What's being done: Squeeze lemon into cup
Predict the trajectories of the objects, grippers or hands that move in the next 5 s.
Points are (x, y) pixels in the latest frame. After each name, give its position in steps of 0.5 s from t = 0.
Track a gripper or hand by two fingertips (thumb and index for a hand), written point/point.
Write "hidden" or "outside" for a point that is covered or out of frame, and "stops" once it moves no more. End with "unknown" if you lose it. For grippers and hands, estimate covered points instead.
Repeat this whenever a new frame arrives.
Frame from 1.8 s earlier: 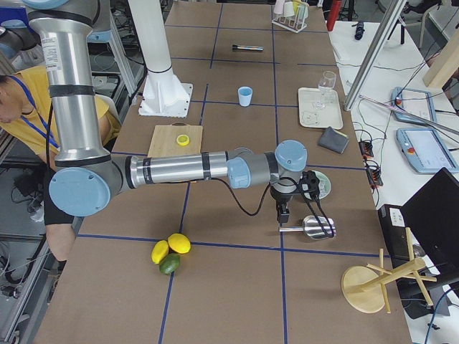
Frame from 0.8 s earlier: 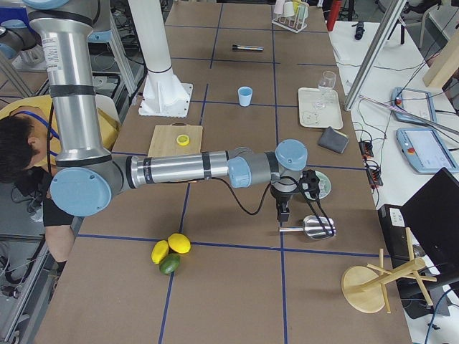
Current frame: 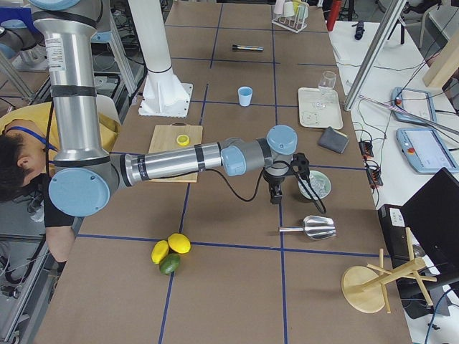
robot's right gripper: (268, 179)/(273, 201) (245, 149)/(249, 168) (216, 129)/(218, 145) (196, 127)/(194, 142) (186, 131)/(183, 146) (181, 134)/(179, 147) (181, 135)/(178, 148) (181, 135)/(179, 149) (182, 135)/(180, 148) (183, 136)/(181, 147) (185, 135)/(183, 145)

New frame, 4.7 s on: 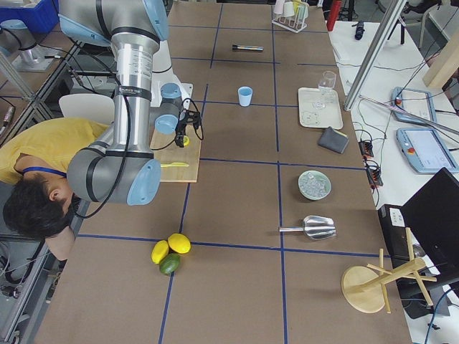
lemon slice: (185, 140) (188, 137) (191, 133) (194, 130) (209, 116) (225, 101) (237, 92) (246, 87) hidden hidden hidden
robot's right gripper: (184, 136)/(182, 147) (186, 135)/(185, 144) (188, 133)/(186, 143) (193, 126)/(191, 136) (206, 112)/(204, 123) (225, 97)/(222, 107) (240, 87)/(237, 96) (248, 81)/(245, 90) (249, 83)/(246, 92) (249, 84)/(246, 94) (252, 79)/(248, 92)

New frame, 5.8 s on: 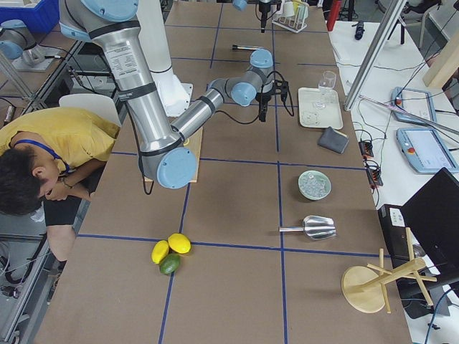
steel muddler with black tip: (247, 48) (247, 48) (249, 47) (252, 46) (255, 44) (257, 48) (259, 56) (259, 62) (257, 68) (254, 74) (252, 79)
human hand on the left: (87, 194)/(90, 200) (80, 188)/(82, 195) (77, 184)/(77, 193) (79, 185)/(79, 194) (80, 186)/(80, 195) stops
human hand on the right: (47, 192)/(47, 199) (48, 181)/(49, 188) (50, 175)/(51, 182) (53, 176)/(53, 184) (55, 178)/(56, 186) (57, 179)/(57, 187) stops
robot's left gripper: (263, 26)/(261, 32) (258, 43)/(257, 50) (255, 45)/(254, 51) (255, 48)/(254, 50) (260, 44)/(259, 46) (275, 43)/(273, 44) (273, 47)/(269, 48) (265, 54)/(262, 55) (265, 58)/(262, 59) (262, 65)/(258, 67) (259, 71)/(255, 73)
robot's right gripper: (265, 106)/(263, 121) (266, 119)/(266, 135) (266, 119)/(266, 135) (266, 119)/(266, 135) (266, 117)/(266, 133) (269, 118)/(269, 134) (273, 121)/(272, 137) stops

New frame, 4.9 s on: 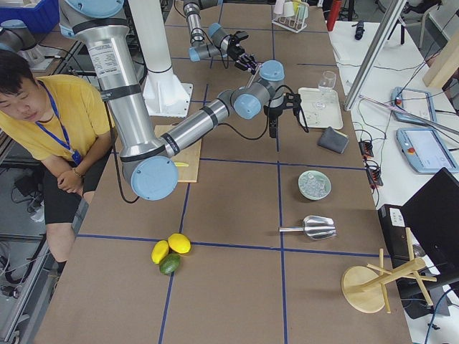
steel muddler with black tip: (252, 80) (251, 79) (251, 78) (253, 74) (261, 60) (266, 54) (271, 47) (268, 43) (261, 40) (255, 38) (252, 40)
robot's left gripper: (259, 70)/(255, 72) (259, 73)/(255, 75) (258, 73)/(255, 75) (260, 62)/(256, 64) (271, 49)/(268, 51) (280, 44)/(277, 48) (284, 39)/(281, 42) (273, 40)/(271, 42) (263, 34)/(262, 37) (260, 36)/(259, 38) (258, 40)/(258, 42)

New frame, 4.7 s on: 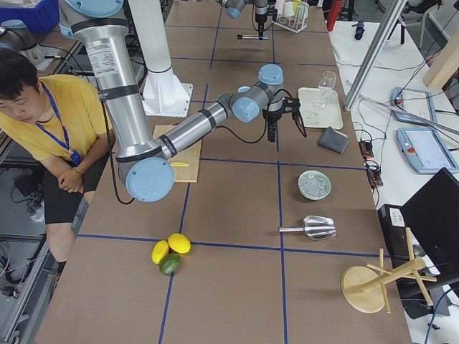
steel muddler with black tip: (252, 37) (251, 41) (250, 45) stops
robot's left gripper: (260, 37)/(259, 39) (258, 41)/(258, 44) (257, 45)/(257, 48) (256, 47)/(256, 49) (257, 44)/(256, 50) (263, 28)/(261, 35) (266, 6)/(262, 12) outside outside stops
robot's right gripper: (273, 124)/(272, 141) (273, 125)/(272, 141) (273, 125)/(272, 142) (273, 125)/(272, 141) (273, 124)/(272, 141) (271, 133)/(271, 149) (273, 153)/(274, 172) (282, 186)/(286, 208) (280, 196)/(285, 219) stops

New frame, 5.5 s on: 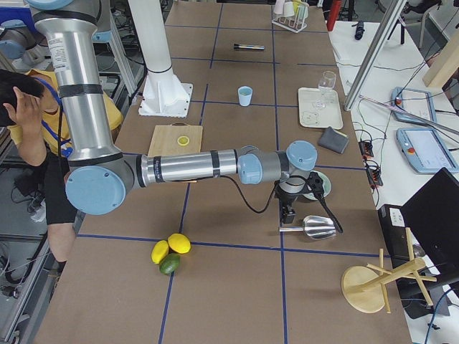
human hand on the left: (4, 104)/(14, 87) (9, 103)/(15, 90) (25, 130)/(28, 122) (48, 171)/(47, 172) (67, 206)/(63, 214) outside outside outside outside outside outside
robot's right gripper: (277, 198)/(282, 220) (276, 199)/(282, 221) (275, 198)/(280, 220) (274, 198)/(279, 220) (274, 200)/(279, 222) (267, 207)/(270, 230) (263, 200)/(267, 222) (253, 194)/(257, 217) (255, 193)/(259, 215) (262, 191)/(266, 213) (255, 195)/(257, 218)

